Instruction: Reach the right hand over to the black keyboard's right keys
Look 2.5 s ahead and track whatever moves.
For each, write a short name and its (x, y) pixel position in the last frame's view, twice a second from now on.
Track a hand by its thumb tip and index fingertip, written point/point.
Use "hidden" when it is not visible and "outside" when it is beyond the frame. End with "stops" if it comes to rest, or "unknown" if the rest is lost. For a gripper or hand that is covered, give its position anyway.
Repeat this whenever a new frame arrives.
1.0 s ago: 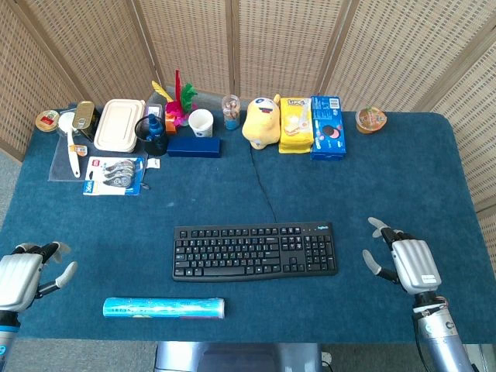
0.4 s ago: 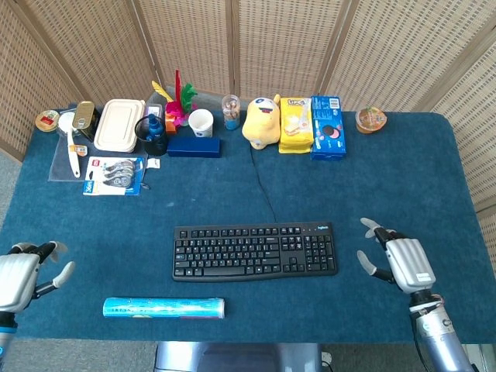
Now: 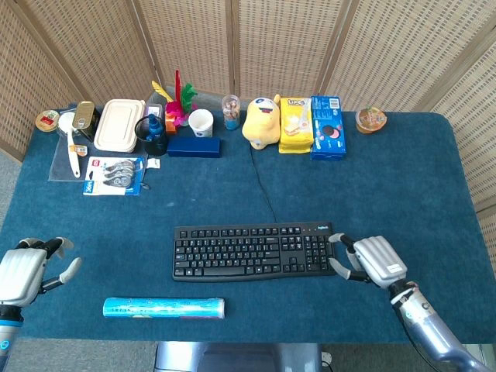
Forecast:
right hand: (331, 260)/(330, 239) (321, 267)/(324, 256) (315, 270)/(322, 262) (310, 270)/(317, 261) stops

